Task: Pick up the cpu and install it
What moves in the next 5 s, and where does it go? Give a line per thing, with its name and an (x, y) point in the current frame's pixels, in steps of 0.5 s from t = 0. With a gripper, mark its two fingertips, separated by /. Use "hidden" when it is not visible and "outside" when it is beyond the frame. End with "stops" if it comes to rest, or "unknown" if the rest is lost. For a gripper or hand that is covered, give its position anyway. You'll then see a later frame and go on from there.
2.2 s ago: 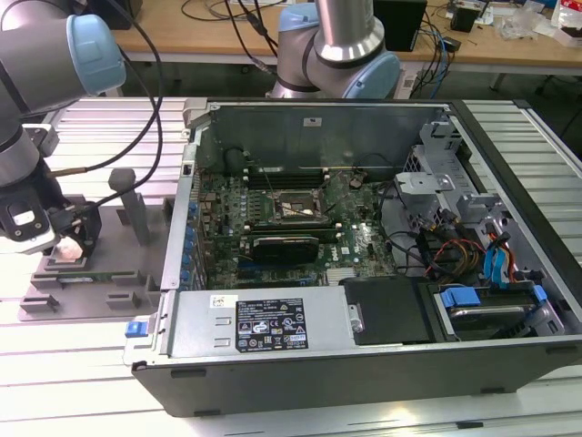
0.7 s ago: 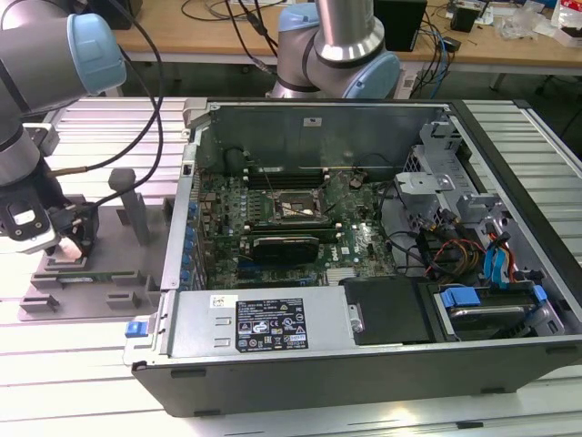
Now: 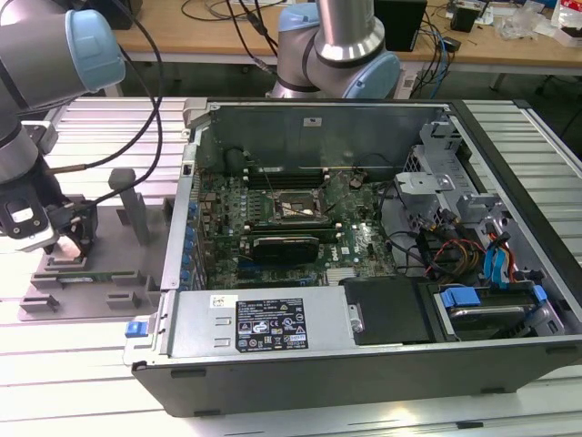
square silver CPU: (67, 248) (63, 243) (61, 240) (59, 238) (52, 227) (43, 215) (33, 201) (20, 182) (10, 164) (1, 147) hidden
gripper: (92, 251)/(63, 252) (90, 248)/(60, 248) (87, 243)/(57, 243) (87, 242)/(56, 243) (82, 235)/(51, 235) (73, 222)/(41, 222) (66, 209)/(31, 209) (56, 194)/(20, 194) (42, 172)/(4, 172) (32, 155)/outside (20, 137)/outside

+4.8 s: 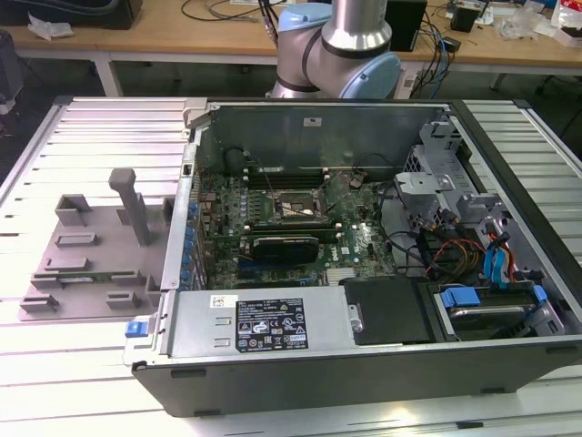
square silver CPU: hidden (0, 128) (8, 128) (20, 127) (39, 127) (57, 127) (76, 127) (95, 127) (110, 127) (128, 126) (151, 126)
gripper: (24, 143)/outside (21, 137)/outside (35, 137)/outside (54, 137)/(12, 136) (76, 137)/(34, 136) (90, 136)/(49, 136) (108, 136)/(67, 136) (125, 136)/(84, 135) (140, 136)/(99, 135) (156, 135)/(116, 135) (177, 135)/(137, 135)

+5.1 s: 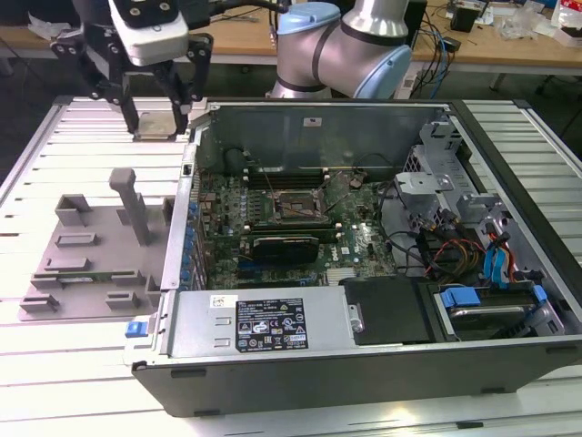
square silver CPU: (156, 126) (189, 126) (222, 126) (256, 126) (276, 126) (281, 131) (282, 139) (282, 144) (282, 149) (282, 155) (282, 162)
gripper: (179, 135)/(139, 135) (202, 135)/(162, 134) (221, 135)/(182, 134) (258, 134)/(219, 134) (299, 134)/(261, 133) (300, 135)/(263, 134) (301, 144)/(264, 143) (301, 150)/(265, 150) (300, 154)/(265, 154) (300, 160)/(265, 159) (300, 165)/(265, 165)

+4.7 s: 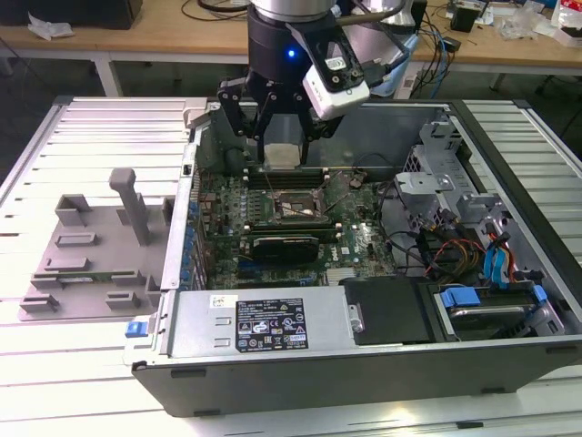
square silver CPU: (282, 157) (282, 165) (282, 171) (287, 173) (293, 173) (294, 170) (295, 169) (295, 168) (296, 169) stops
gripper: (300, 161)/(265, 161) (300, 169)/(265, 168) (299, 176)/(265, 176) (302, 176)/(269, 175) (309, 177)/(276, 177) (311, 175)/(279, 175) (310, 171)/(279, 171) (310, 170)/(279, 170) (313, 171)/(283, 171) (313, 167)/(284, 167) (315, 172)/(286, 173)

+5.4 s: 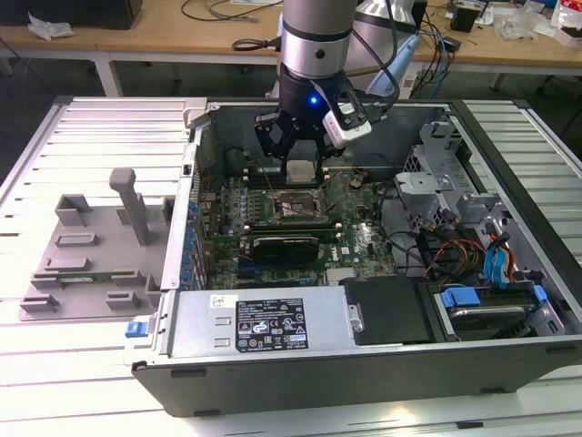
gripper: (314, 175)/(286, 175) (314, 175)/(286, 175) (314, 175)/(286, 175) (315, 175)/(286, 175) (315, 177)/(287, 173) (316, 178)/(288, 173) (316, 180)/(289, 172) (315, 183)/(291, 171) (314, 185)/(293, 171) stops

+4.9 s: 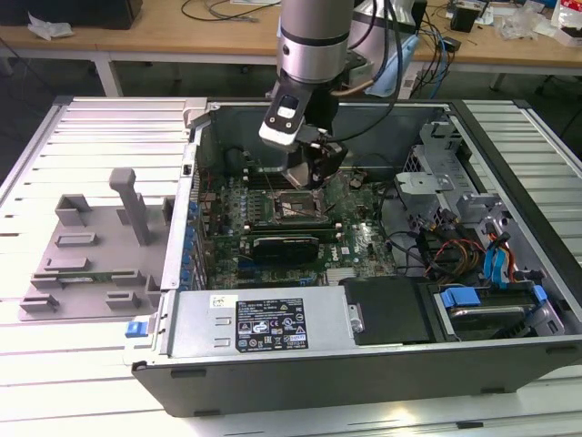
square silver CPU: (301, 176) (302, 177) (302, 178) (303, 178) (303, 179) (302, 182) (301, 186) (301, 189) (300, 193) stops
gripper: (313, 187)/(296, 170) (312, 188)/(298, 170) (310, 190)/(300, 171) (308, 191)/(302, 172) (308, 192)/(303, 172) (307, 194)/(302, 174) (306, 197)/(302, 177) (305, 201)/(301, 181) (305, 205)/(300, 186) stops

